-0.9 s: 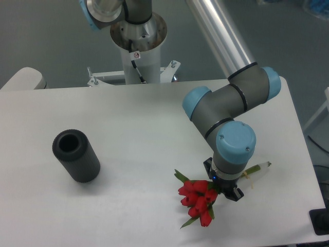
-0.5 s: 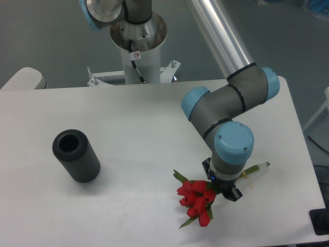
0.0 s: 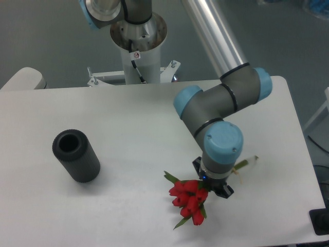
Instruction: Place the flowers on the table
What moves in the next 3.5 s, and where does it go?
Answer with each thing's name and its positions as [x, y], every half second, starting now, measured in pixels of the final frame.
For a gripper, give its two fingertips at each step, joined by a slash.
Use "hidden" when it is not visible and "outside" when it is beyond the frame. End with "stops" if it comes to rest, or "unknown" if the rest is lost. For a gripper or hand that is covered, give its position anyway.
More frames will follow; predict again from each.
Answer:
bouquet of red tulips: [204, 189] [178, 188] [161, 186] [147, 185] [149, 187] stops
black robot gripper: [210, 179]/[216, 185] [183, 176]/[191, 182] [162, 176]/[170, 181] [146, 177]/[155, 181] [145, 179]/[159, 184] [135, 171]/[171, 185] [163, 162]/[196, 186] [187, 160]/[217, 191]

